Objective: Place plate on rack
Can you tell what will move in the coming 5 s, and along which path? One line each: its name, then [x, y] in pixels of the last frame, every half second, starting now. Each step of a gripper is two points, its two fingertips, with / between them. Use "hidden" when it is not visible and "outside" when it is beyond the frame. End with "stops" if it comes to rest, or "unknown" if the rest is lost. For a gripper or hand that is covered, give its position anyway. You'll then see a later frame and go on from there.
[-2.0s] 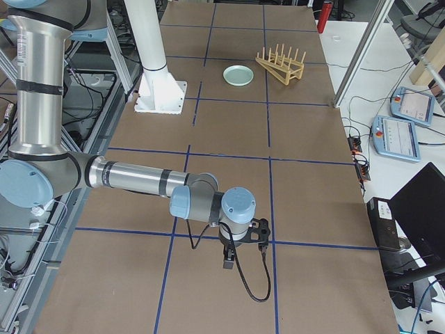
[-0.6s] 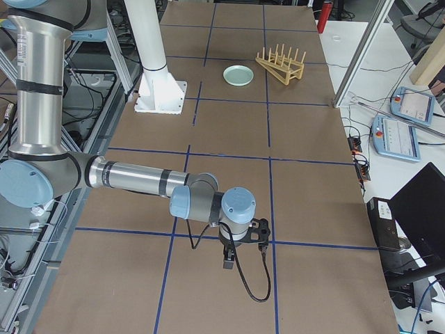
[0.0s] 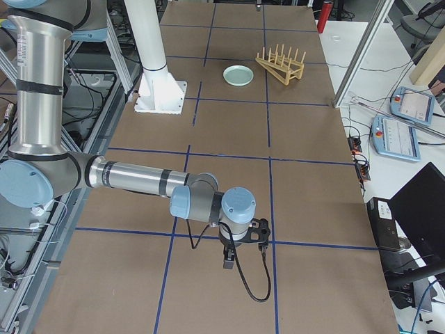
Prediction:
pale green plate: [238, 75] [238, 75] [238, 75] [238, 75] [238, 75] [249, 66] [262, 52] [281, 37] [295, 30] [300, 32] [300, 36]
right gripper: [259, 10]/[257, 5] [259, 42]/[254, 37] [255, 58]/[251, 53] [251, 72]/[247, 67] [246, 86]/[244, 81] [257, 70]/[255, 67] [269, 49]/[267, 47] [287, 26]/[285, 26] [299, 16]/[297, 17] [303, 18]/[301, 19] [302, 22]/[300, 23]

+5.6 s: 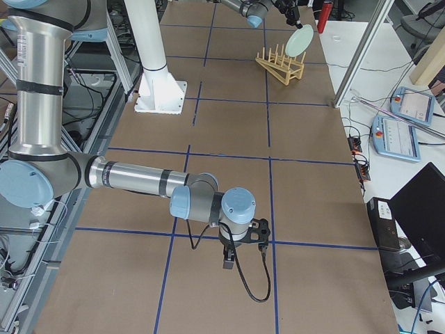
pale green plate: [299, 41] [297, 46] [294, 51] stops
right gripper: [302, 27]/[300, 29] [299, 32]/[297, 34] [297, 38]/[295, 39] [297, 36]/[293, 41] [294, 21]/[289, 26] outside outside outside outside outside outside

